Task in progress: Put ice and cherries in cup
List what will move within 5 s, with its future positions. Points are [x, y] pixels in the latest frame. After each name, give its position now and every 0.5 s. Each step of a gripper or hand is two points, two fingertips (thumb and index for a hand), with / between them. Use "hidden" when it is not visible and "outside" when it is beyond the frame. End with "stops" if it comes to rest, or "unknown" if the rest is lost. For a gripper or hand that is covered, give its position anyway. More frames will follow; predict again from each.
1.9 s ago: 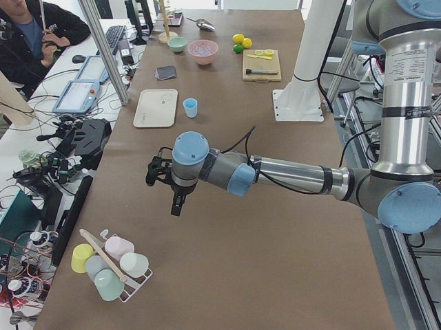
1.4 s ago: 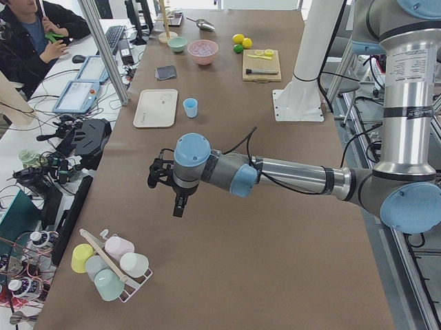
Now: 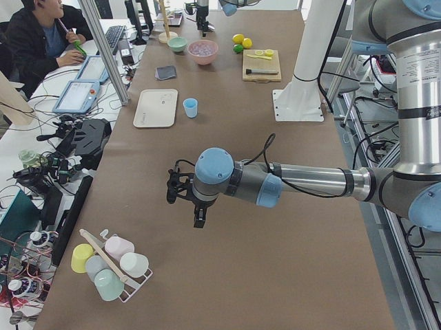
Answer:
clear ice cube: [207, 52] [207, 52] [207, 52] [207, 52] [207, 52] [207, 52] [207, 52] [207, 52] [207, 52] [207, 53] [202, 62]
hand on the right: [70, 30]/[67, 36] [72, 31]/[69, 37] [74, 33]/[71, 38] [75, 34]/[73, 39] [77, 35]/[74, 40] [78, 36]/[75, 41] [77, 37]/[75, 42] [86, 36]/[86, 39] [100, 34]/[104, 34] [112, 32]/[119, 30] [112, 32]/[119, 30]
robot's right gripper: [202, 36]/[198, 29] [205, 46]/[200, 40] [207, 50]/[203, 45] [207, 51]/[204, 48] [207, 52]/[204, 48] [207, 52]/[205, 50] [206, 51]/[205, 50] [207, 52]/[204, 48] [207, 52]/[204, 49] [205, 51]/[204, 49] [198, 51]/[197, 49]

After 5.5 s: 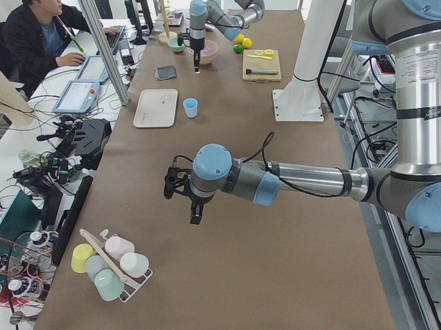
clear ice cube: [197, 72] [194, 83] [191, 95] hidden hidden hidden hidden hidden hidden hidden hidden
robot's right gripper: [195, 70]/[195, 68] [189, 88]/[190, 85] [187, 96]/[188, 93] [187, 97]/[189, 92] [197, 83]/[197, 75] [200, 57]/[197, 50] [204, 47]/[201, 39] [205, 48]/[202, 40] [206, 49]/[203, 42] stops

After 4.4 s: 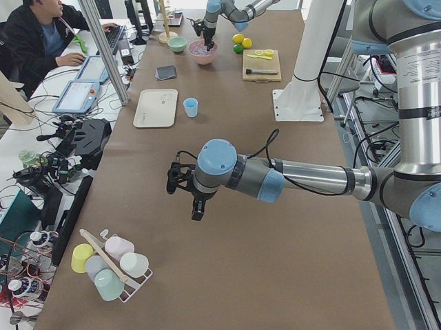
clear ice cube: [207, 50] [207, 50] [206, 51] [204, 51] [200, 55] [194, 74] [188, 94] hidden hidden hidden hidden
hand on the left: [79, 53]/[86, 58] [79, 53]/[86, 58] [79, 53]/[86, 58] [79, 53]/[86, 58] [79, 53]/[86, 58] [79, 53]/[86, 58] [79, 53]/[86, 58] [61, 49]/[70, 53] [41, 45]/[52, 47] [25, 42]/[36, 45] [14, 43]/[21, 46]
hand on the right: [110, 28]/[118, 26] [109, 29]/[118, 26] [109, 29]/[118, 27] [110, 30]/[119, 28] [111, 30]/[119, 29] [107, 29]/[115, 28] [104, 28]/[111, 26] [75, 30]/[79, 31] [43, 33]/[44, 37] [26, 36]/[25, 42] [30, 40]/[32, 47]
robot's right gripper: [206, 49]/[204, 44] [207, 49]/[204, 44] [206, 48]/[205, 45] [204, 45]/[203, 43] [199, 57]/[198, 55] [194, 85]/[195, 82] [185, 92]/[186, 90] [186, 94]/[186, 92] [188, 94]/[190, 87] [195, 69]/[194, 61] [200, 51]/[196, 42]

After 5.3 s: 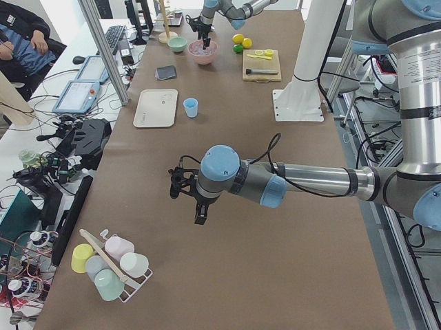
clear ice cube: [205, 50] [205, 50] [205, 50] [205, 50] [205, 50] [205, 50] [204, 49] [203, 58] [202, 74] [198, 84] [193, 95]
hand on the right: [32, 43]/[35, 49] [31, 52]/[33, 59] [29, 62]/[31, 69] [27, 72]/[29, 79] [31, 72]/[33, 79] [36, 72]/[38, 79] stops
robot's right gripper: [202, 47]/[197, 38] [203, 46]/[197, 37] [203, 48]/[199, 40] [203, 47]/[200, 42] [204, 49]/[201, 44] [204, 49]/[202, 45] [203, 48]/[201, 45] [200, 54]/[198, 51] [200, 72]/[199, 69] [196, 91]/[196, 88] [190, 96]/[191, 94]

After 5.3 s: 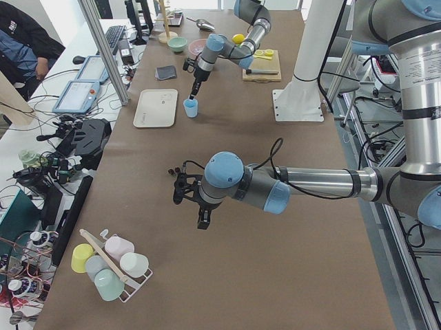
robot's left gripper: [200, 222]/[204, 197] [196, 218]/[200, 193] [168, 185]/[174, 163] [151, 149]/[159, 132] [152, 157]/[159, 140] [157, 159]/[163, 143] [166, 165]/[172, 150] [170, 170]/[175, 156] [169, 172]/[173, 157] [167, 175]/[171, 161] [171, 176]/[175, 162]
robot's right gripper: [189, 97]/[189, 95] [188, 95]/[190, 88] [180, 68]/[182, 62] [177, 33]/[177, 27] [193, 18]/[190, 13] [216, 11]/[213, 7] [226, 11]/[223, 8] [228, 13]/[225, 8] [225, 11]/[223, 5] [224, 9]/[223, 2] [225, 8]/[223, 1]

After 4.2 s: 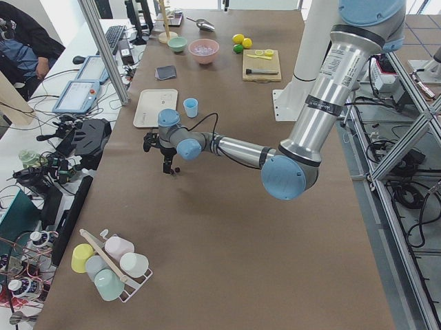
pair of dark cherries: [174, 171] [174, 171] [174, 171] [174, 171] [168, 166] [163, 141] [171, 118] [182, 99] [189, 100] hidden hidden
robot's left gripper: [168, 173]/[172, 158] [168, 176]/[171, 162] [173, 175]/[176, 162] [175, 172]/[176, 167] [170, 168]/[172, 163] [165, 139]/[166, 135] [172, 107]/[172, 103] [186, 97]/[185, 94] [193, 98]/[193, 95] [194, 101]/[193, 92] [187, 117]/[186, 104]

